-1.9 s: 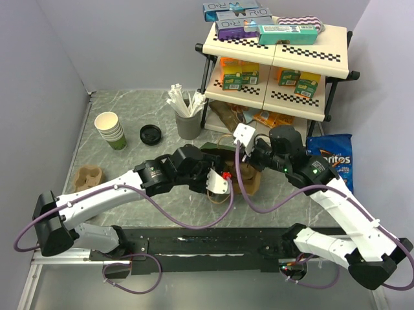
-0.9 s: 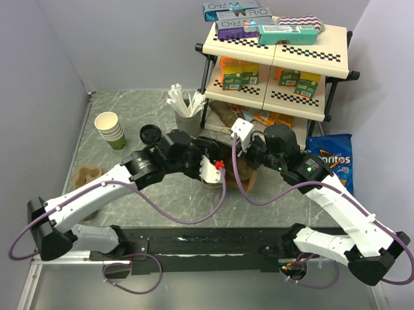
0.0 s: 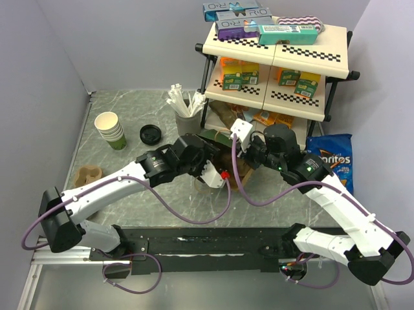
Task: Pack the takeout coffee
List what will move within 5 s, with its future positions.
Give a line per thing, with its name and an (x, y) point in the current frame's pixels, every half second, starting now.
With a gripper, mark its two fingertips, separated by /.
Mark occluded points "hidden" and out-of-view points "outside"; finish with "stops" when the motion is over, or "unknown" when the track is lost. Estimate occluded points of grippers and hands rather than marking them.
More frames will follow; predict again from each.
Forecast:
green paper bag: (224, 160) (221, 153) (219, 159) (216, 162) (216, 159) stops
robot's left gripper: (206, 139)/(199, 157) (199, 131)/(193, 150) (203, 146)/(199, 166) (206, 142)/(205, 163) (202, 143)/(203, 163) (201, 141)/(203, 160) (200, 139)/(203, 159) (195, 142)/(198, 161) (194, 141)/(197, 161) (200, 138)/(204, 157) (202, 142)/(205, 161)
robot's right gripper: (237, 151)/(237, 151) (237, 151)/(237, 151) (234, 150)/(242, 136) (241, 160)/(249, 143) (218, 188)/(220, 168) (209, 173)/(212, 163) (214, 160)/(214, 160) (221, 161)/(221, 161) (221, 168)/(221, 168) (219, 183)/(219, 183) (220, 188)/(220, 188)

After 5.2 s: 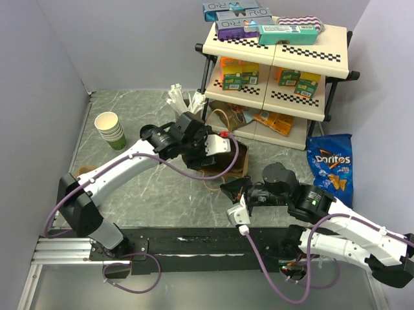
green paper bag: (217, 159) (213, 159) (213, 161) (212, 162) (213, 158) (210, 161) (207, 164) stops
robot's left gripper: (200, 141)/(203, 160) (201, 138)/(203, 157) (202, 141)/(203, 160) (201, 141)/(202, 160) (201, 148)/(199, 167) (201, 149)/(198, 167) (199, 144)/(197, 162) (197, 145)/(194, 163) (200, 148)/(197, 166) (206, 147)/(203, 164) (204, 147)/(200, 169)
robot's right gripper: (220, 188)/(219, 187) (234, 163)/(237, 147) (234, 154)/(239, 136) (230, 156)/(234, 140) (231, 146)/(231, 145) (228, 147)/(228, 147) (226, 151)/(226, 151) (224, 152)/(224, 152) (224, 156)/(224, 156) (224, 157)/(224, 157) (227, 155)/(227, 155)

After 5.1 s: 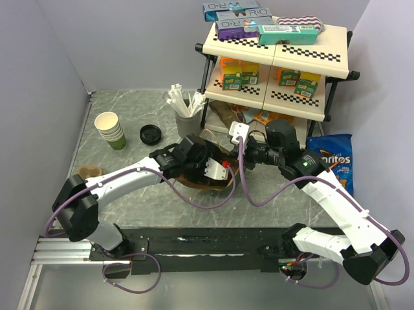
green paper bag: (208, 165) (208, 166) (209, 165) (213, 161) (218, 153) (220, 148) stops
robot's left gripper: (204, 147)/(200, 170) (203, 150)/(201, 173) (206, 147)/(205, 171) (213, 143)/(213, 168) (221, 125)/(227, 151) (218, 83)/(235, 106) (195, 62)/(216, 83) (153, 51)/(174, 63) (178, 81)/(188, 87) (184, 87)/(192, 91) (189, 90)/(194, 93)
robot's right gripper: (227, 155)/(227, 155) (228, 155)/(228, 155) (229, 153)/(229, 153) (231, 146)/(231, 146) (237, 132)/(237, 132) (238, 128)/(239, 127) (236, 130)/(246, 117) (250, 122)/(266, 105) (250, 127)/(266, 113) (251, 128)/(267, 114) (248, 130)/(260, 116)

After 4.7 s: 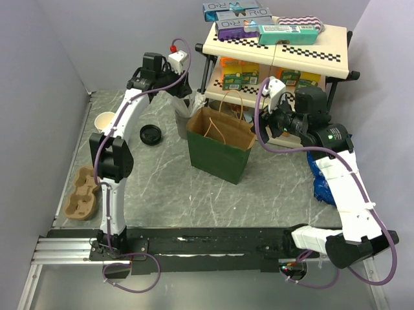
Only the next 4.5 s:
white wrapped straw: (184, 108) (184, 108) (184, 108) (184, 103) (184, 88) (183, 72) (197, 86) (220, 121) (229, 139) hidden
robot's left gripper: (185, 87)/(193, 92) (189, 90)/(194, 93) (191, 93)/(191, 93) (190, 87)/(190, 87) (185, 64)/(185, 64) (178, 48)/(178, 48) (186, 67)/(186, 67) (228, 101)/(228, 101) (237, 99)/(245, 124) (130, 54)/(159, 67)
robot's right gripper: (251, 128)/(267, 114) (243, 132)/(254, 118) (239, 133)/(249, 120) (239, 132)/(249, 119) (239, 132)/(249, 119) (241, 129)/(251, 116) (259, 113)/(278, 100) (263, 121)/(283, 108) (262, 132)/(285, 117) (282, 120)/(313, 112)

